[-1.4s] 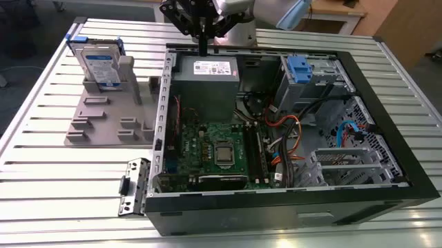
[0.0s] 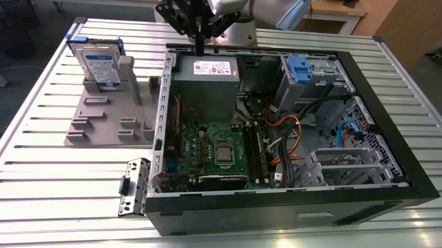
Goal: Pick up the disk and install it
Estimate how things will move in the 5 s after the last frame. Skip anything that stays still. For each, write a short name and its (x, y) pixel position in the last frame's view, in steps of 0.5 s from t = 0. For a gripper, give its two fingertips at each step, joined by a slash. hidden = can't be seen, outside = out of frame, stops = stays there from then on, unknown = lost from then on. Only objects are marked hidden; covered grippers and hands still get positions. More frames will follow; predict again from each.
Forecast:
gripper: (202, 55)/(202, 55) (200, 55)/(200, 55) (198, 55)/(198, 55) (197, 55)/(196, 55) (195, 55)/(194, 55) (192, 55)/(192, 55) (190, 54)/(190, 54) (188, 54)/(188, 54) (185, 54)/(185, 54) (182, 54)/(182, 54) (180, 54)/(180, 54)

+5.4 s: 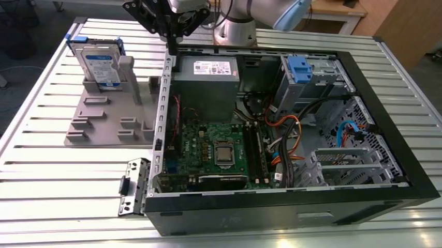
gripper: (177, 54)/(177, 54) (174, 54)/(174, 54) (172, 54)/(172, 54) (169, 54)/(169, 54) (165, 54)/(165, 54) (162, 53)/(162, 53) (158, 53)/(158, 53) (154, 53)/(154, 53) (150, 53)/(150, 53) (146, 53)/(146, 53) (142, 53)/(142, 53)

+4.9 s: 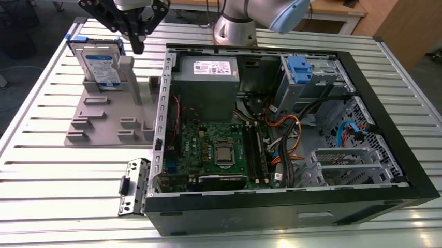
gripper: (143, 53)/(143, 53) (139, 53)/(139, 53) (135, 53)/(135, 53) (131, 52)/(131, 52) (128, 52)/(128, 52) (125, 52)/(125, 52) (122, 52)/(122, 52) (120, 52)/(119, 52) (117, 52)/(117, 52) (115, 52)/(115, 52) (113, 52)/(113, 52)

